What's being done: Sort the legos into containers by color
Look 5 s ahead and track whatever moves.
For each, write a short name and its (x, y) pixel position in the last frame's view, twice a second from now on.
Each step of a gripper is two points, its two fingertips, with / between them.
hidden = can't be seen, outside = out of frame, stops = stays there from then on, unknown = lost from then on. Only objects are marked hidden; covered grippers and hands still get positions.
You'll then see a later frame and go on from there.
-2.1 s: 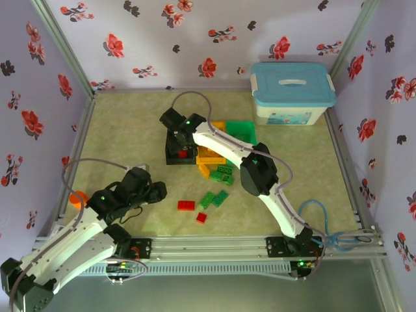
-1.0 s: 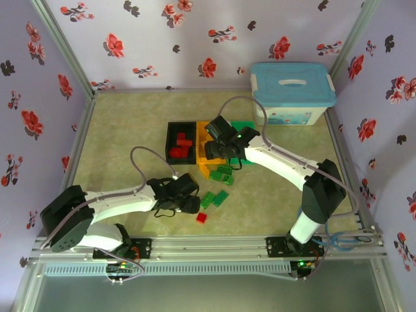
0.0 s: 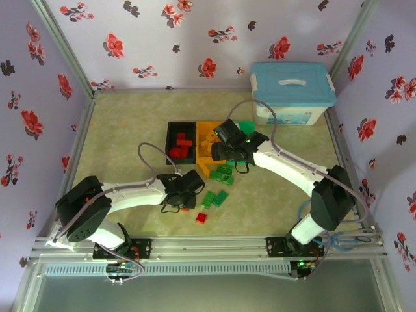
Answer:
long red lego brick: (185, 205) hidden hidden (185, 136) (187, 135) (187, 135) (187, 135) hidden (187, 135) stops
small red lego brick: (202, 218) (202, 218) (202, 218) (202, 218) (202, 218) hidden hidden hidden (176, 134) stops
robot's left gripper: (184, 201)/(191, 201) (180, 186)/(187, 186) (179, 127)/(186, 126) (176, 127)/(189, 126) (158, 145)/(173, 143) (147, 170)/(162, 167) (143, 172)/(158, 168) (135, 179)/(150, 174) (134, 184)/(148, 179) (147, 183)/(161, 179) (184, 176)/(199, 174)
robot's right gripper: (218, 152)/(236, 151) (220, 151)/(238, 150) (231, 157)/(249, 157) (234, 163)/(252, 162) (207, 210)/(222, 200) (193, 226)/(205, 215) (184, 206)/(190, 202) (172, 138)/(178, 136) (166, 128)/(181, 125) (181, 135)/(200, 130) (225, 148)/(244, 147)

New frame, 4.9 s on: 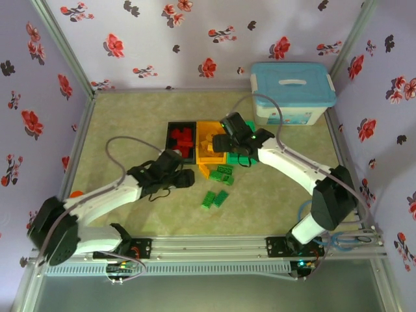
yellow lego brick: (204, 171) (204, 171) (204, 173) hidden hidden (207, 150) (205, 151) hidden (205, 151) stops
robot's left gripper: (176, 178)/(191, 177) (200, 167)/(212, 165) (201, 170)/(208, 169) (198, 176)/(203, 176) (203, 132)/(208, 132) (201, 136)/(210, 136) (185, 143)/(196, 143) (167, 172)/(178, 171) (162, 178)/(173, 176) stops
robot's right gripper: (218, 143)/(237, 142) (239, 146)/(259, 147) (243, 150)/(263, 152) (244, 151)/(262, 153) (245, 153)/(263, 155) (246, 158)/(265, 161) (229, 171)/(247, 169) (208, 184)/(225, 179) (202, 182)/(219, 177) (206, 186)/(217, 182) (208, 172)/(216, 170)

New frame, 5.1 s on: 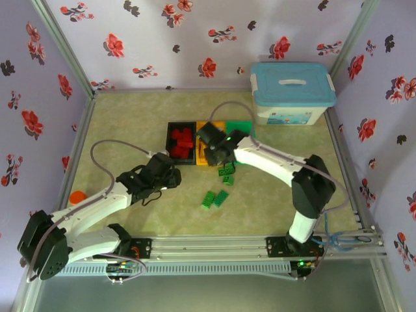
long green lego brick: (226, 171) (226, 171) (226, 171) (226, 171) (226, 171) (229, 170) (233, 169) (237, 168) (242, 141) (239, 146) (241, 146)
robot's left gripper: (166, 176)/(177, 175) (175, 180)/(186, 179) (188, 178)/(200, 178) (212, 168)/(224, 171) (215, 171)/(226, 174) (220, 170)/(228, 172) (225, 173)/(230, 174) (229, 168)/(232, 169) (235, 144)/(238, 145) (229, 138)/(237, 140) (217, 143)/(227, 145)
robot's right gripper: (213, 159)/(221, 157) (236, 142)/(244, 143) (234, 142)/(252, 143) (251, 152)/(270, 154) (256, 154)/(275, 157) (256, 154)/(275, 157) (256, 154)/(276, 158) (267, 152)/(287, 158) (271, 154)/(291, 160) (273, 155)/(292, 162) (262, 161)/(282, 166)

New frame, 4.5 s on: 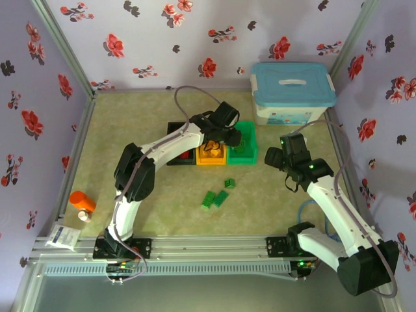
small green lego brick: (229, 183) (229, 183) hidden hidden hidden hidden hidden (233, 140) (233, 140) hidden hidden
long green lego brick: (208, 200) (208, 200) (208, 200) (208, 200) (208, 200) (208, 200) (208, 200) (208, 200) hidden hidden (240, 146)
robot's left gripper: (229, 138)/(237, 139) (218, 143)/(227, 145) (196, 169)/(206, 171) (187, 186)/(197, 186) (186, 187)/(196, 188) (188, 192)/(199, 194) (188, 192)/(199, 194) (194, 200)/(206, 203) (203, 202)/(215, 206) (204, 192)/(210, 194) (228, 144)/(234, 145)
robot's right gripper: (273, 155)/(292, 162) (262, 160)/(283, 166) (237, 181)/(254, 181) (226, 186)/(237, 184) (225, 171)/(233, 169) (239, 140)/(247, 140) (228, 133)/(246, 137) (238, 138)/(257, 143) (245, 148)/(264, 153) (248, 149)/(267, 154) (260, 151)/(279, 159)

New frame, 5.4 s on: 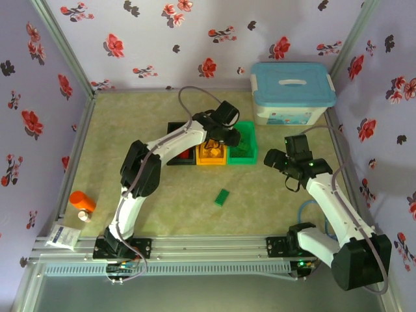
dark green lego brick: (222, 198) (222, 198) (222, 198) (218, 198) (216, 198) (217, 195) (226, 179) (237, 147) (242, 137) stops
robot's left gripper: (229, 140)/(236, 141) (226, 141)/(236, 143) (207, 146)/(218, 148) (180, 166)/(191, 166) (172, 171)/(183, 170) (170, 171)/(181, 171) (167, 172)/(178, 171) (165, 173)/(176, 172) (161, 173)/(172, 171) (159, 173)/(170, 171) (148, 168)/(164, 166)
robot's right gripper: (271, 159)/(290, 167) (265, 160)/(284, 168) (238, 176)/(257, 177) (220, 193)/(237, 191) (210, 195)/(224, 194) (211, 191)/(216, 190) (221, 172)/(226, 172) (246, 131)/(250, 132) (246, 125)/(253, 126) (244, 126)/(259, 127) (250, 132)/(268, 134)

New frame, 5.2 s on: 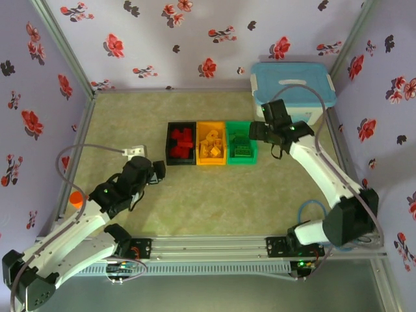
robot's left gripper: (140, 165)/(159, 162) (119, 158)/(143, 154) (102, 162)/(130, 156) (103, 173)/(129, 168) (105, 174)/(131, 170) (106, 172)/(132, 168) (103, 171)/(129, 166) (104, 169)/(129, 163) (102, 167)/(127, 161) (104, 165)/(129, 159) (106, 163)/(130, 158)
robot's right gripper: (256, 131)/(275, 133) (280, 137)/(306, 143) (296, 153)/(322, 161) (294, 165)/(320, 173) (291, 167)/(316, 175) (290, 162)/(315, 170) (291, 159)/(315, 168) (291, 158)/(316, 167) (291, 158)/(315, 167) (288, 157)/(312, 164) (289, 154)/(312, 162)

